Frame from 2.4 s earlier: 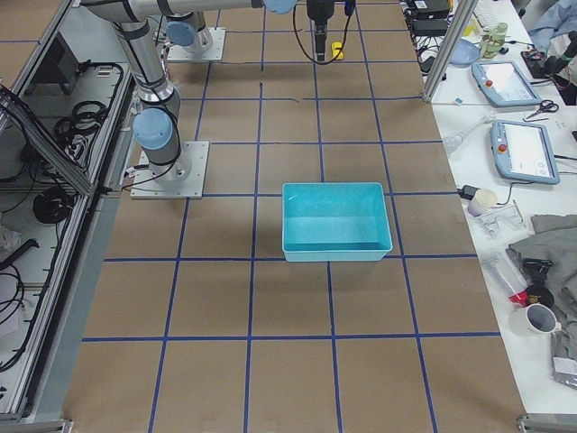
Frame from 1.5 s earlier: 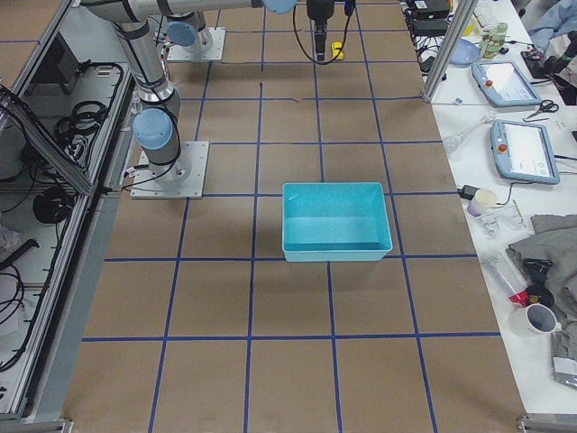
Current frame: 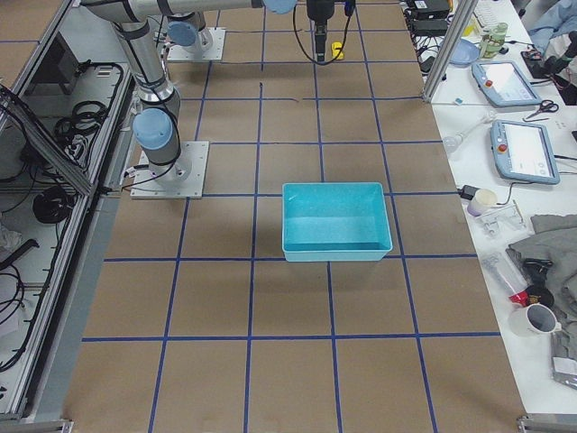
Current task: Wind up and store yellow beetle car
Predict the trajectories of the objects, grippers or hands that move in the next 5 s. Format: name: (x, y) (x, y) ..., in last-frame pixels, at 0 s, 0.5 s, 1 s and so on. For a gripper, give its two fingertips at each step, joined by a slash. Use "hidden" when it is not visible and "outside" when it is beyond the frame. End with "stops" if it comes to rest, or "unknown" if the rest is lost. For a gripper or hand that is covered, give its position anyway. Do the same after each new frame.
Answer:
robot's left gripper: outside outside outside outside/(326, 3) (317, 13)/(335, 17) (324, 32)/(343, 33) (327, 43)/(346, 44) (327, 49)/(345, 49) (328, 51)/(343, 52) (336, 49)/(344, 49) (336, 54)/(345, 54)

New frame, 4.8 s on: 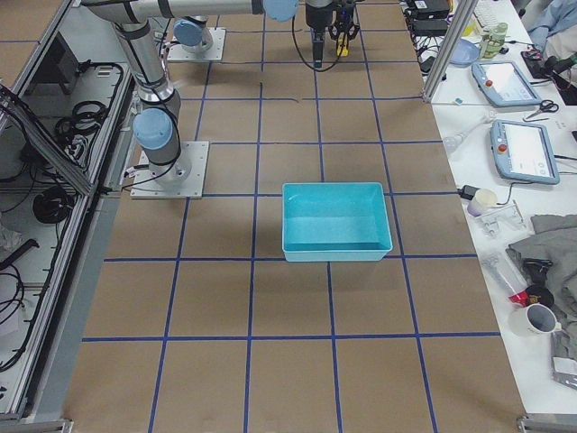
yellow beetle toy car: (342, 47) (340, 52) (339, 55) (338, 53) (337, 50) (337, 46) (336, 44) (336, 56) (337, 74) (340, 116) (344, 160)
robot's left gripper: (336, 51)/(345, 51) (335, 57)/(344, 57) (333, 58)/(341, 59) (333, 56)/(341, 56) (333, 52)/(341, 52) (330, 48)/(339, 48) (329, 46)/(338, 47) (329, 41)/(344, 41) (328, 22)/(343, 24) outside outside

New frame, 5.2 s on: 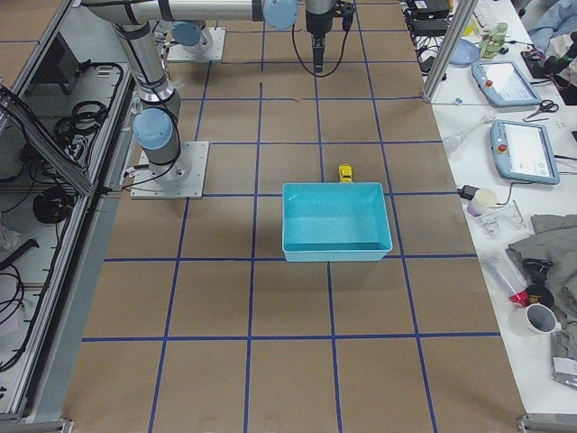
robot's right gripper: (320, 54)/(318, 72) (320, 54)/(318, 72) (320, 54)/(318, 72) (317, 59)/(323, 75) (314, 64)/(329, 78) (311, 67)/(332, 78) (311, 74)/(336, 80) (315, 83)/(341, 87) (320, 103)/(346, 108) (336, 144)/(361, 145) (342, 165)/(366, 164)

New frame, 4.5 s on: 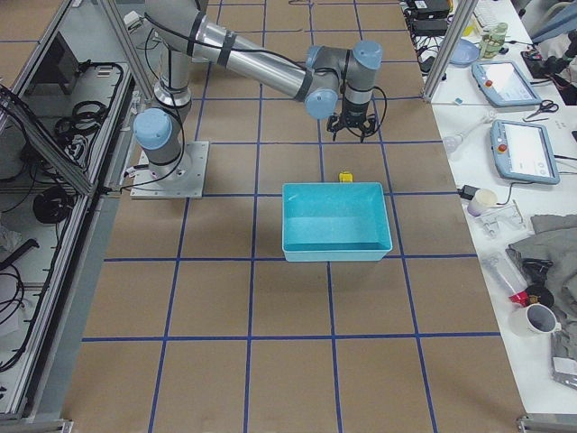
yellow beetle toy car: (346, 182) (346, 182) (346, 182) (346, 182) (346, 181) (350, 175) (354, 167) (349, 179) (336, 208) (330, 221) (329, 224)
robot's right gripper: (336, 142)/(361, 143) (342, 165)/(366, 163) (336, 178)/(359, 177) (332, 181)/(353, 181) (339, 181)/(350, 181) (345, 168)/(357, 168) (348, 158)/(360, 157) (342, 184)/(355, 183) (326, 209)/(339, 210) (321, 221)/(334, 222) (317, 220)/(338, 222)

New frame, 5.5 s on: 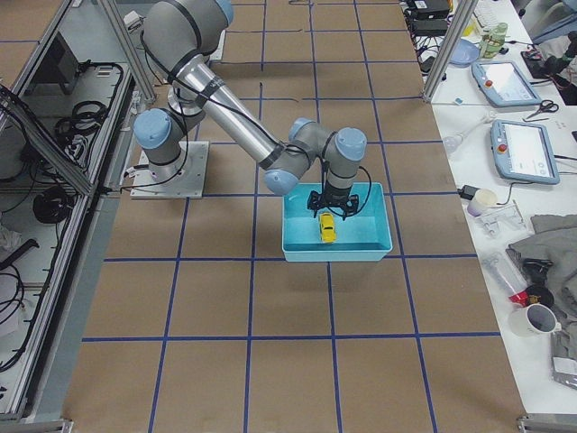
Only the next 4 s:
robot's right gripper: (316, 216)/(342, 219) (315, 187)/(344, 189) (308, 142)/(339, 147) (309, 108)/(337, 118) (308, 72)/(329, 86) (313, 55)/(324, 72) (327, 57)/(333, 73) (326, 60)/(328, 75) (318, 57)/(320, 73)

